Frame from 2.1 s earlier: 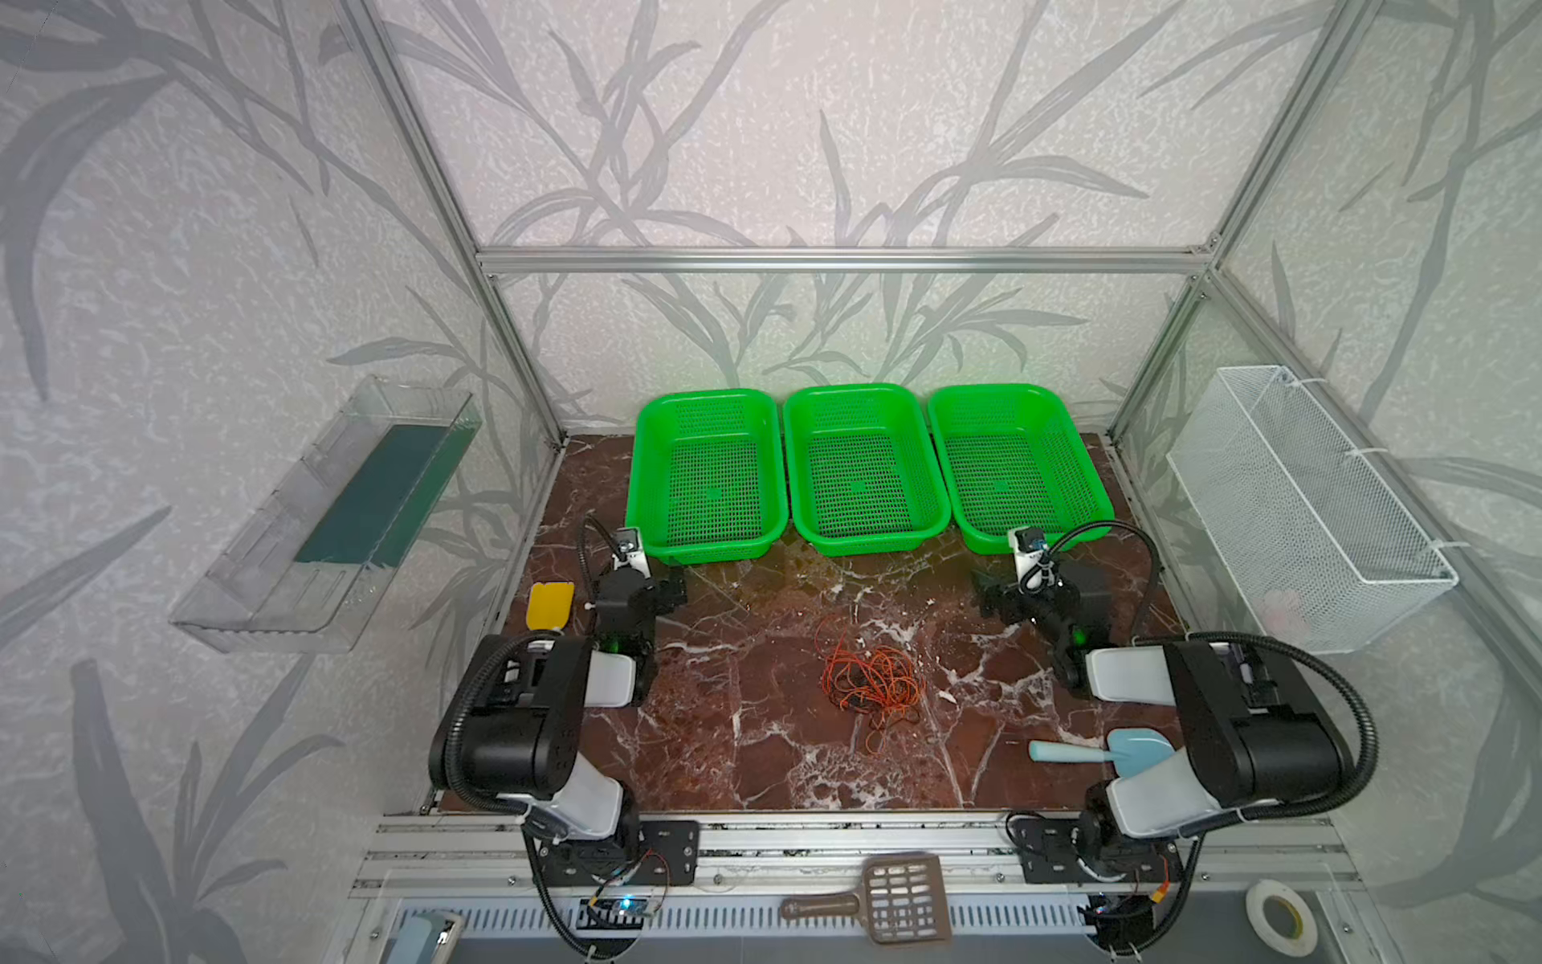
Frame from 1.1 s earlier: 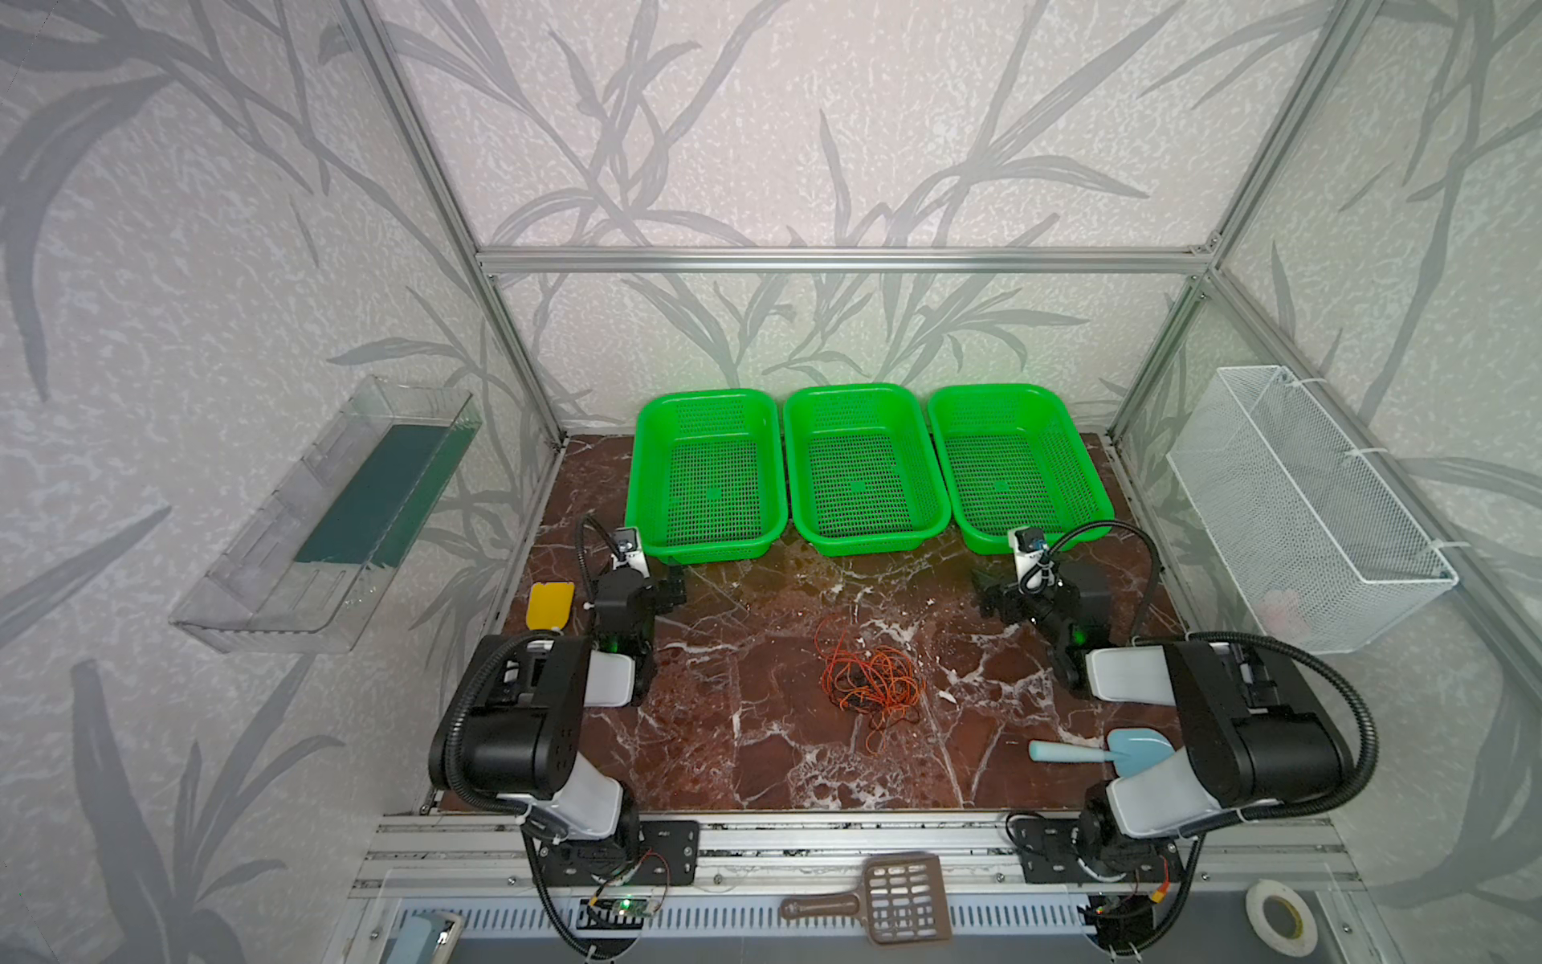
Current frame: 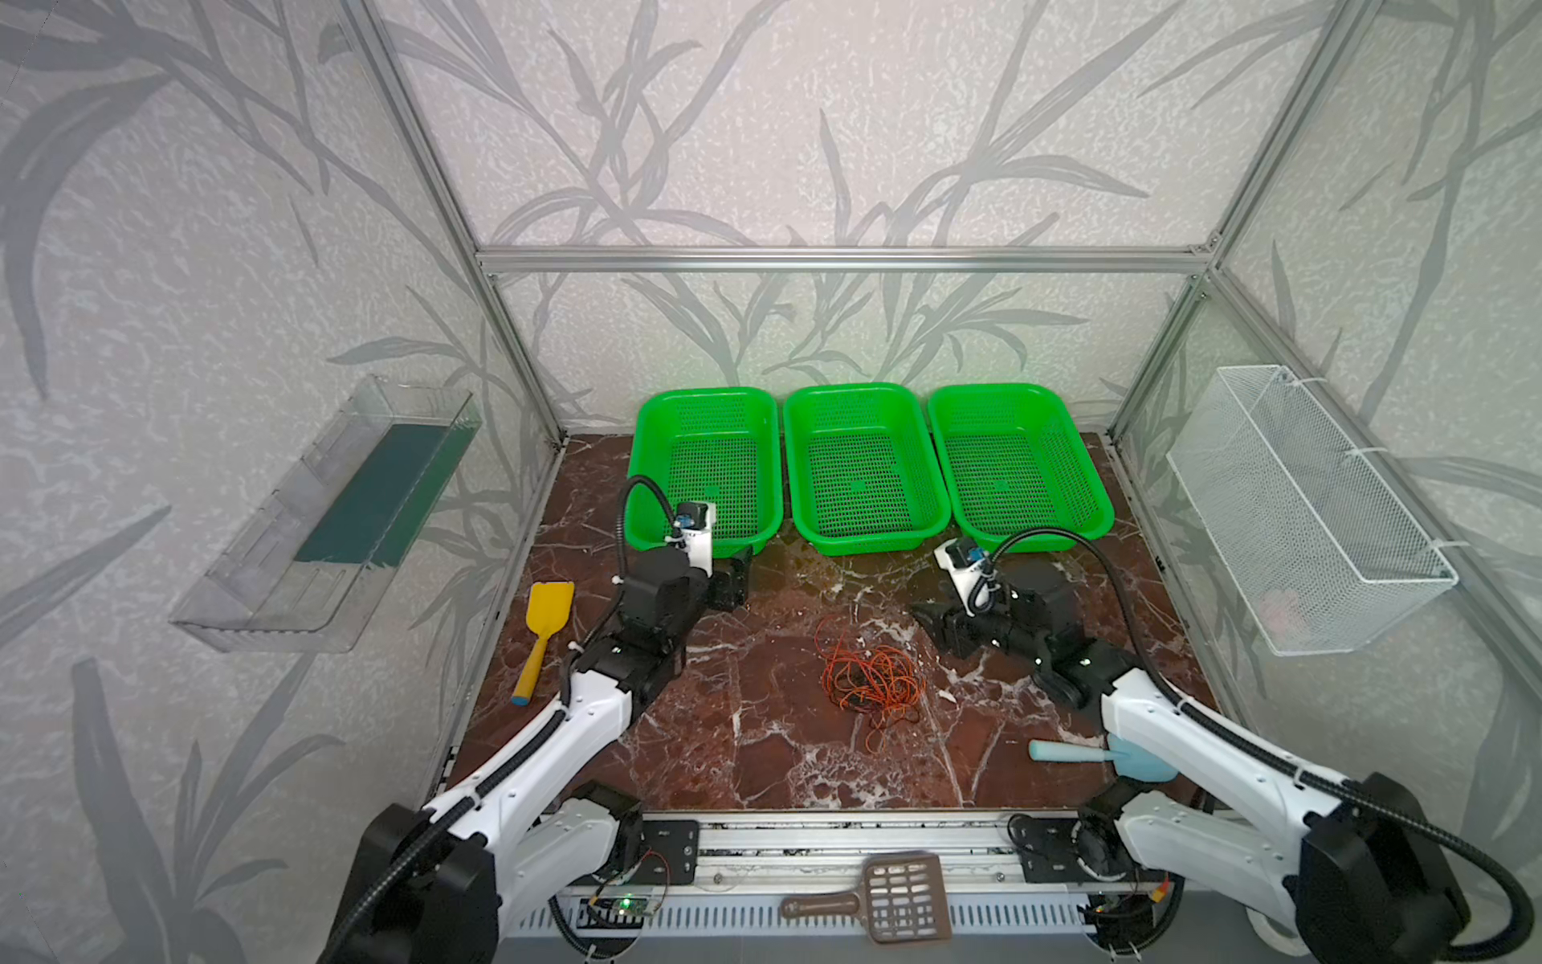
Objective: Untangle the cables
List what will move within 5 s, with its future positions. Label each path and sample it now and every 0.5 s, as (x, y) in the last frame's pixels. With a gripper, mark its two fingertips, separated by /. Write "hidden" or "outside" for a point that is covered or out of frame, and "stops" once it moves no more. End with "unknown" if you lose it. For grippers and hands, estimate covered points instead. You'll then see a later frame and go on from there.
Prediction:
red cable: (870, 682) (870, 682) (870, 682) (864, 675) (853, 639) (855, 639) (857, 637) (865, 629) stops
red cable: (875, 682) (875, 682) (874, 682) (869, 675) (858, 636) (860, 636) (862, 634) (870, 627) stops
orange cable: (867, 684) (867, 684) (867, 684) (862, 678) (855, 653) stops
black cable: (877, 682) (877, 682) (876, 682) (869, 675) (860, 643) (860, 643) (862, 642) (870, 636) stops
robot's left gripper: (712, 541)/(753, 549) (811, 573)/(843, 586) (832, 612)/(863, 622) (812, 597)/(847, 609) (811, 613)/(843, 627) (828, 620)/(858, 631) (849, 626)/(850, 626) (856, 597)/(856, 597) (867, 596)/(867, 597) stops
robot's right gripper: (908, 604)/(934, 585) (887, 634)/(907, 619) (879, 677)/(904, 659) (850, 650)/(855, 647) (840, 616)/(843, 615) (839, 618)/(842, 617) (840, 618)/(844, 617) (866, 610)/(874, 609) (872, 613)/(889, 609) (879, 609)/(900, 595) (871, 565)/(889, 559)

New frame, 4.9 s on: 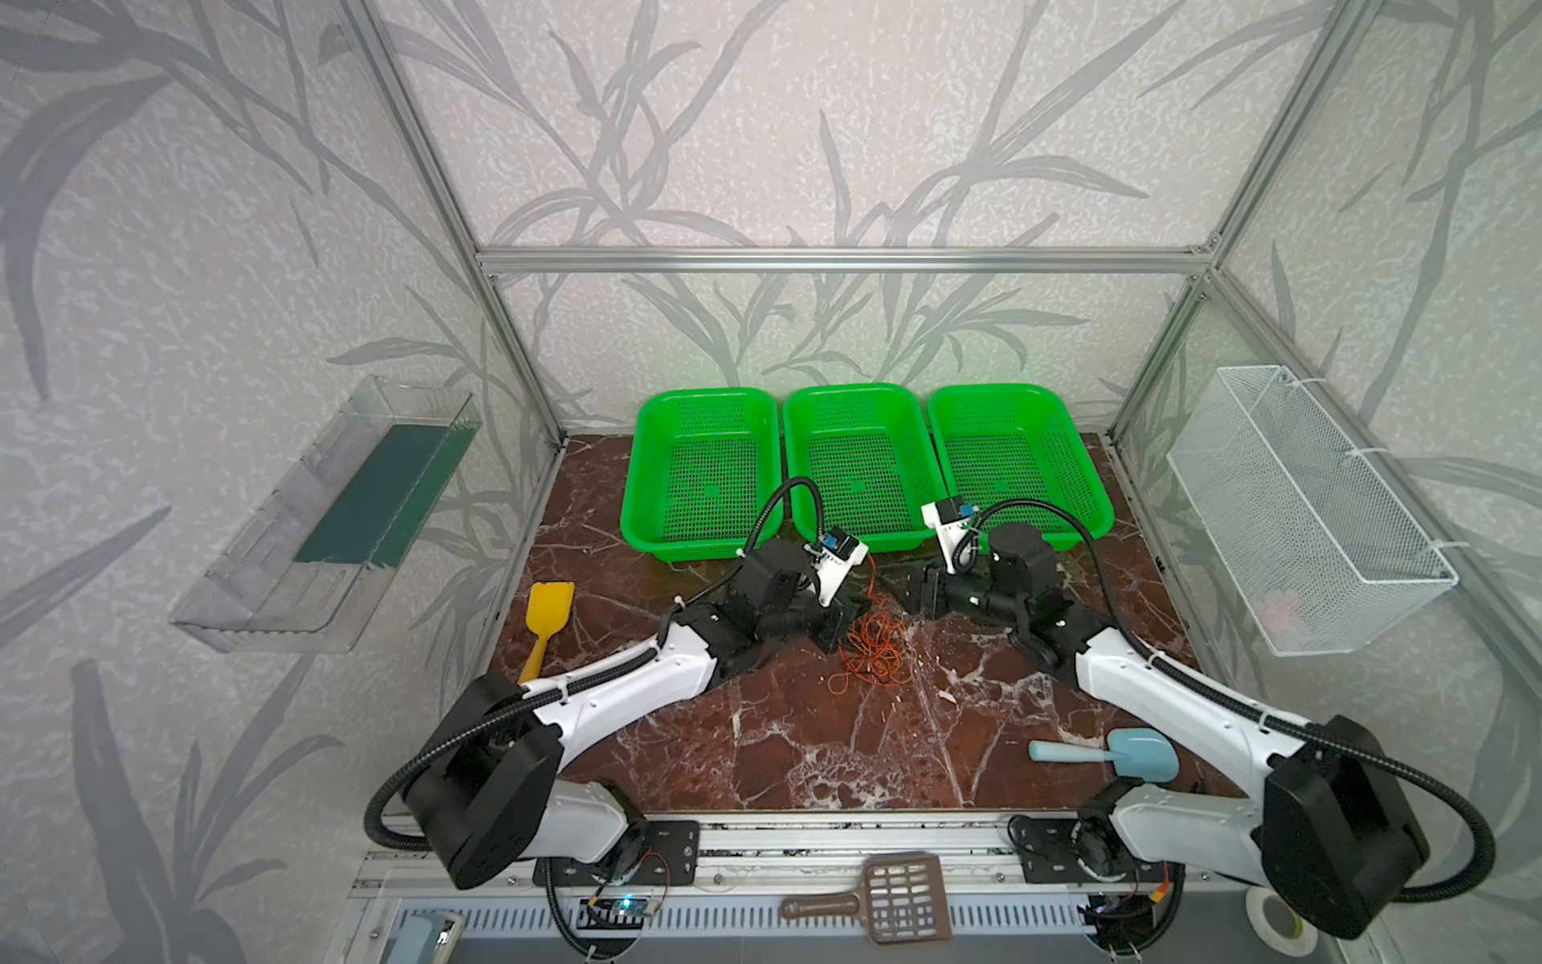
red cable: (870, 634) (872, 634) (872, 632) (872, 633) (872, 631) (870, 612) (868, 588) (862, 577) (840, 576) (834, 573) (822, 586)
red cable: (879, 629) (879, 627) (879, 625) (879, 621) (879, 617) (890, 596) (905, 573) (920, 557) (919, 560) (936, 567) (943, 586)
orange cable: (865, 653) (865, 653) (865, 653) (865, 653) (865, 651) (872, 627) (877, 600) (882, 590) (860, 593) stops
black cable: (875, 643) (875, 643) (875, 641) (876, 639) (877, 636) (881, 619) (888, 599) (890, 592) (870, 593) (878, 592) (884, 603)
robot's left gripper: (871, 605)/(871, 605) (874, 602)/(874, 602) (878, 594)/(878, 594) (855, 581)/(877, 599) (871, 587)/(872, 588) (853, 567)/(853, 567) (816, 549)/(816, 550) (789, 545)/(789, 545) (762, 542)/(763, 542) (718, 540)/(719, 540) (681, 538)/(681, 538)
robot's right gripper: (874, 569)/(893, 562) (861, 566)/(875, 565) (865, 559)/(865, 559) (872, 551)/(872, 551) (874, 548)/(875, 548) (925, 515)/(926, 515) (974, 497)/(975, 497) (1011, 491)/(1011, 491) (1042, 506)/(1042, 506) (1077, 522)/(1078, 522) (1090, 551)/(1090, 551)

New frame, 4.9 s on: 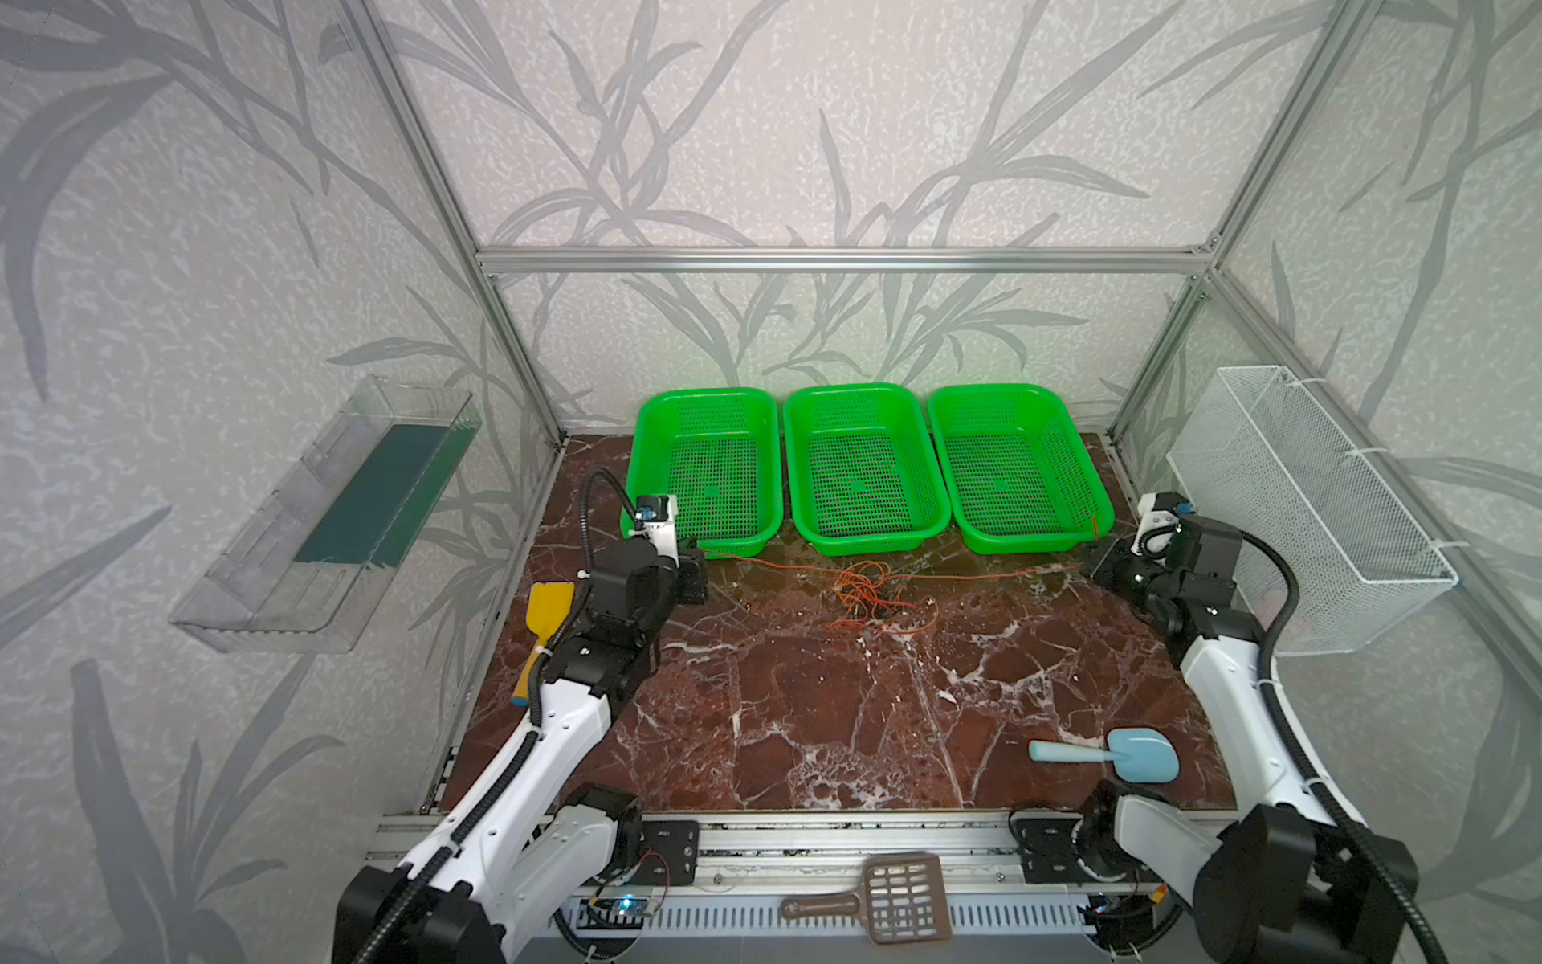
red cable: (822, 586) (822, 588) (822, 593) (823, 593) (818, 572) (812, 517) (804, 467) (793, 423) (773, 408) (752, 392) (737, 380)
red cable: (940, 583) (952, 595) (950, 602) (948, 606) stops
orange cable: (863, 598) (877, 605) (877, 611) (876, 617) (874, 628) stops
robot's left gripper: (691, 539)/(691, 539) (657, 542)/(657, 542) (652, 533)/(652, 533) (694, 499)/(694, 499) (732, 461)/(732, 461) (737, 360)/(737, 360) (733, 266)/(733, 267) (716, 207)/(716, 207) (667, 160)/(667, 160) (650, 155)/(650, 155) (648, 169)/(648, 169)
robot's right gripper: (1086, 543)/(1086, 543) (1104, 559)/(1105, 559) (1090, 572)/(1090, 573) (1002, 556)/(1040, 560) (846, 621)/(870, 601) (837, 633)/(856, 621) (830, 631)/(852, 618) stops

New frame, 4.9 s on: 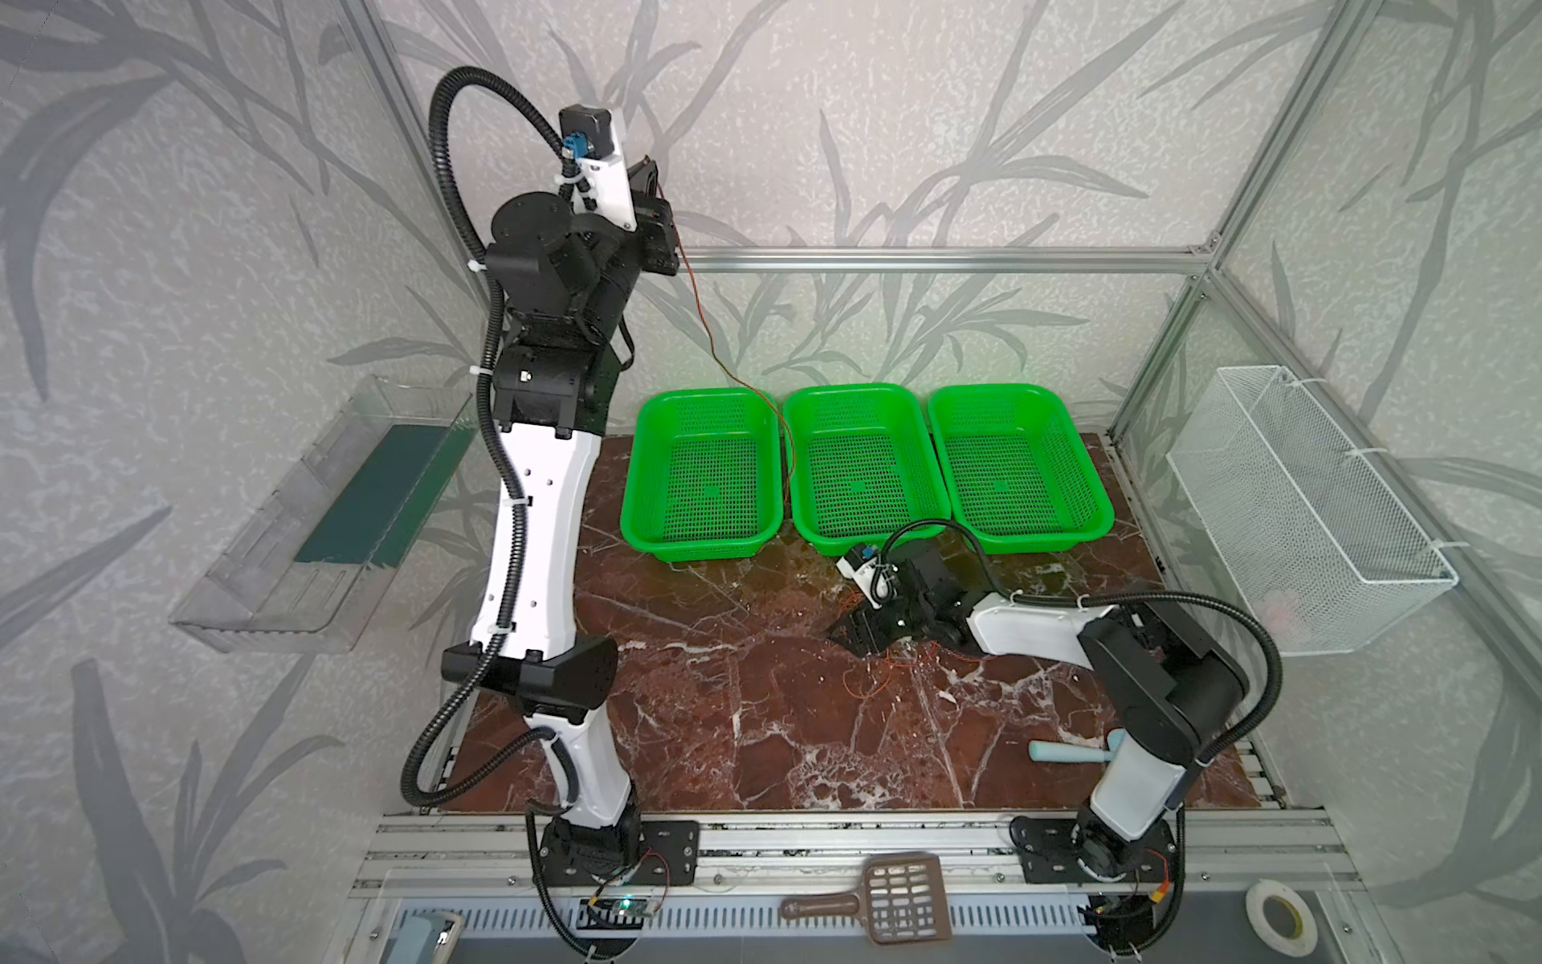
red cable: (740, 383) (728, 367) (699, 355) (640, 368) (656, 374) (690, 391) (698, 455) (702, 492) stops
robot's left gripper: (652, 164)/(652, 164) (627, 145)/(627, 145) (559, 75)/(559, 75) (524, 90)/(525, 90) (560, 108)/(560, 108) (579, 122)/(579, 122) (646, 312)/(646, 312) (681, 431)/(681, 431) (668, 455)/(724, 452) (696, 460)/(747, 472) (836, 514)/(859, 544)
robot's right gripper: (824, 631)/(848, 613) (826, 619)/(850, 600) (824, 625)/(848, 607) (825, 634)/(849, 617) (822, 634)/(846, 618) (819, 631)/(843, 615) (828, 617)/(852, 599) (849, 599)/(875, 583) (912, 603)/(943, 601) (946, 622)/(978, 629) (981, 641)/(1008, 653)

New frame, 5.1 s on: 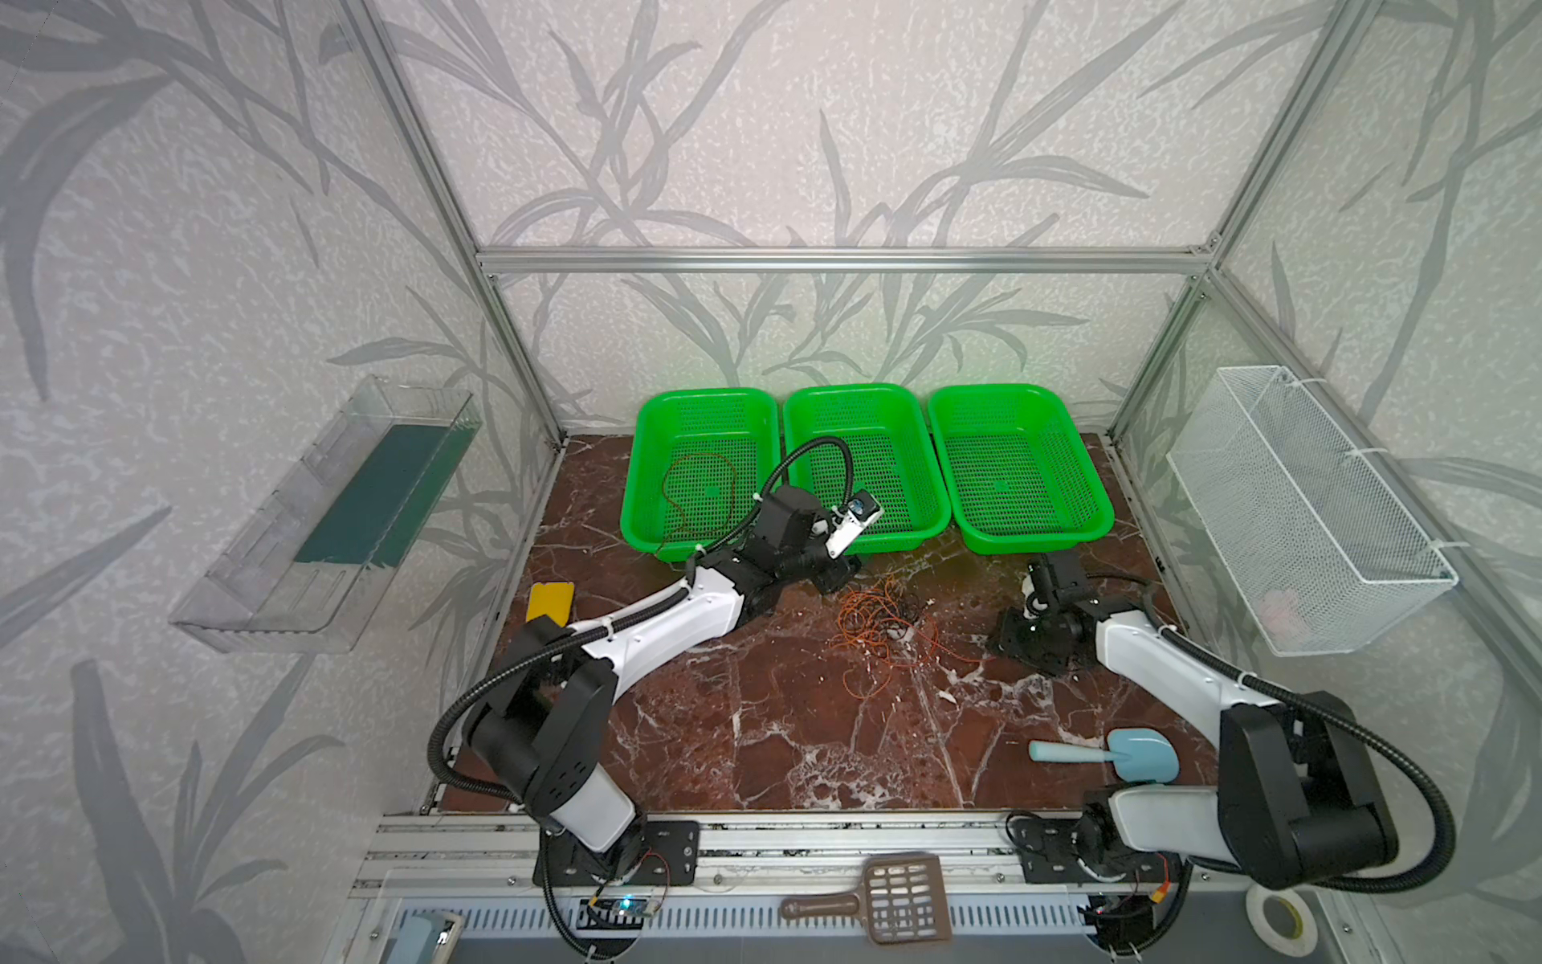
red cable: (942, 615) (942, 615) (942, 615) (942, 615) (937, 610) (933, 598) (933, 588) (934, 570) (929, 539) (928, 511) (930, 487)
orange cable: (867, 627) (867, 627) (867, 627) (867, 627) (869, 626) (876, 620) (880, 616) (882, 610) (880, 602) stops
robot's left gripper: (847, 525)/(869, 555) (863, 531)/(883, 559) (865, 531)/(884, 558) (868, 531)/(887, 557) (929, 548)/(960, 592) (950, 567)/(982, 611) (989, 576)/(994, 583) (967, 535)/(968, 535) (953, 502)/(953, 503) (962, 470)/(962, 470) (977, 424)/(977, 424)
robot's right gripper: (987, 640)/(1014, 652) (1003, 627)/(1028, 637) (1008, 618)/(1025, 624) (1013, 616)/(1013, 616) (1007, 545)/(1007, 545) (1001, 532)/(1001, 532) (995, 531)/(996, 531) (974, 516)/(1014, 519) (945, 565)/(981, 558) (875, 594)/(905, 576) (869, 595)/(887, 585)

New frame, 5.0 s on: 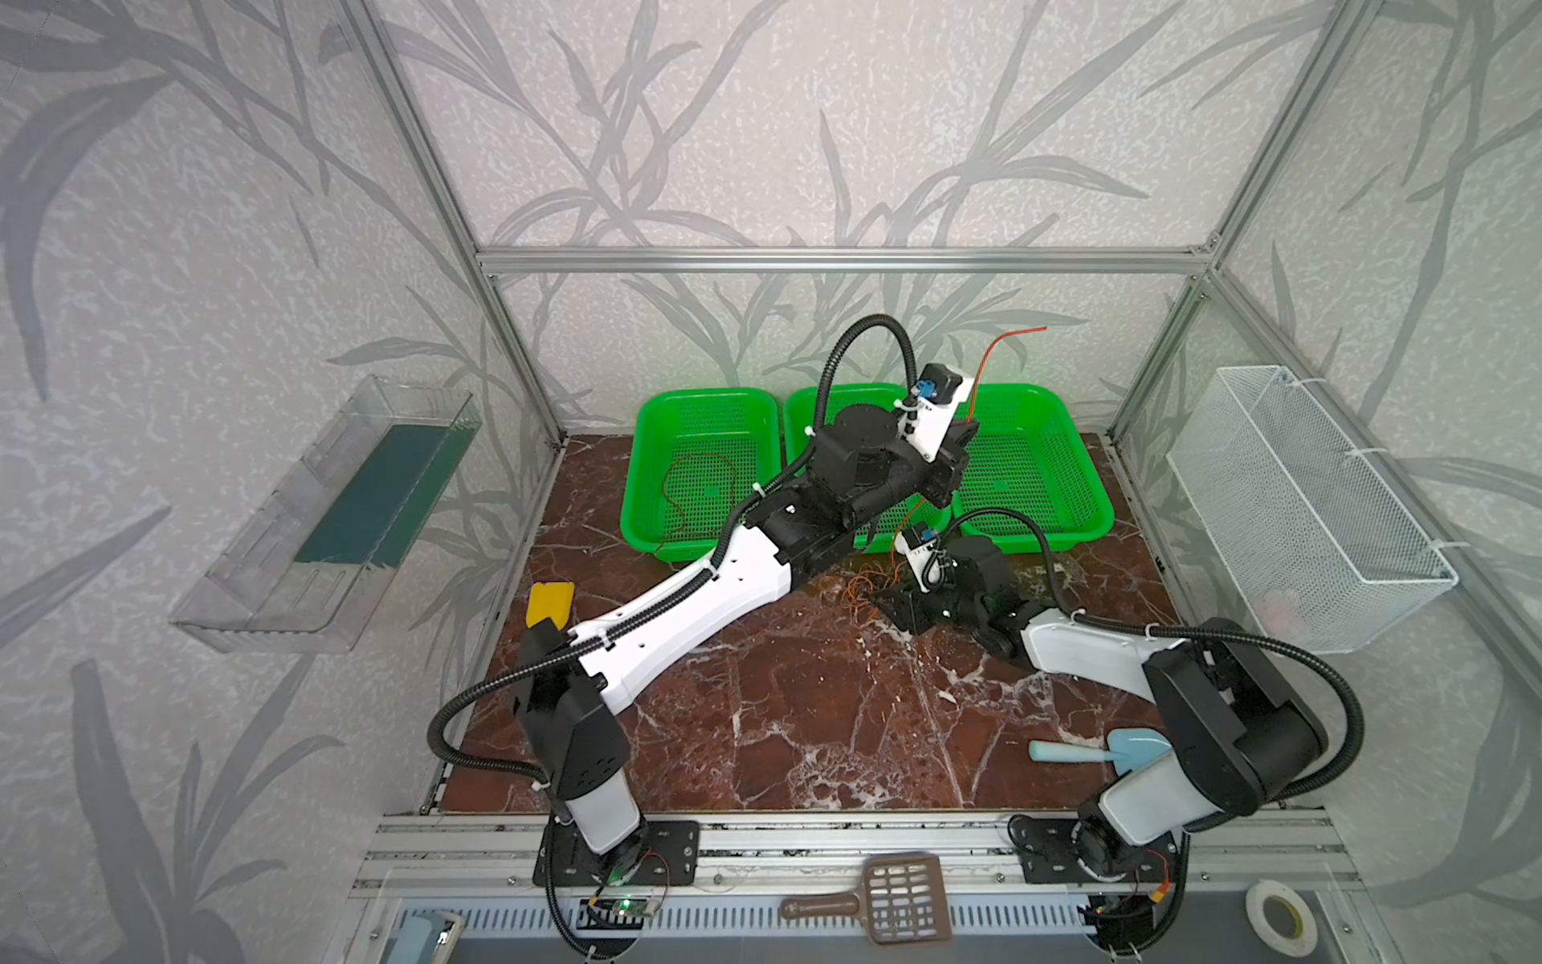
red cable: (930, 487) (928, 448) (899, 406) (867, 370) (857, 351) (868, 335) (849, 312) (785, 277) (750, 329) (715, 380) (703, 444)
robot's left gripper: (977, 424)/(977, 424) (963, 360)/(964, 361) (928, 297)/(929, 297) (880, 227)/(881, 227) (880, 225)/(880, 225) (893, 229)/(893, 229) (887, 179)/(887, 180) (809, 141)/(809, 142) (730, 159)/(731, 159) (712, 255)/(712, 255) (691, 394)/(692, 394)
robot's right gripper: (869, 595)/(887, 585) (871, 614)/(884, 610) (873, 624)/(884, 620) (872, 623)/(883, 620) (876, 616)/(902, 605) (863, 564)/(884, 551) (854, 623)/(867, 617) (851, 630)/(865, 624) (858, 639)/(873, 633) (857, 641)/(878, 631) (871, 604)/(900, 588)

